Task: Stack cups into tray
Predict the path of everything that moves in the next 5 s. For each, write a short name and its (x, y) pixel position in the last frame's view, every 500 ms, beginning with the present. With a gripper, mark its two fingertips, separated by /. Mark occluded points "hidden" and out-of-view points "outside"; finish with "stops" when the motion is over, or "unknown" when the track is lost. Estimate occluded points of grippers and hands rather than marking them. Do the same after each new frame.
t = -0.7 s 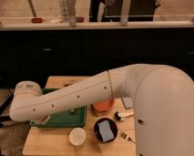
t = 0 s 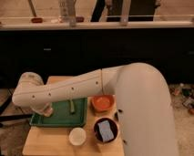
light green cup: hidden hidden (49, 106) (52, 105) (53, 105) (55, 105) stops
robot's right gripper: (47, 114)/(46, 113) (50, 114)/(49, 113) (53, 112)/(52, 111) (55, 109)/(54, 108) (56, 110)/(55, 109) (57, 110)/(56, 109) (58, 109)/(57, 108) (58, 110)/(57, 108) (58, 110)/(57, 108) (58, 110)/(57, 108) (60, 111)/(56, 107)

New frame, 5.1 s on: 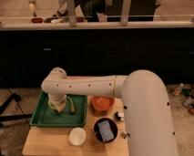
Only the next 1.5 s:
robot's right gripper: (60, 112)/(55, 107) (64, 116)/(51, 102) stops

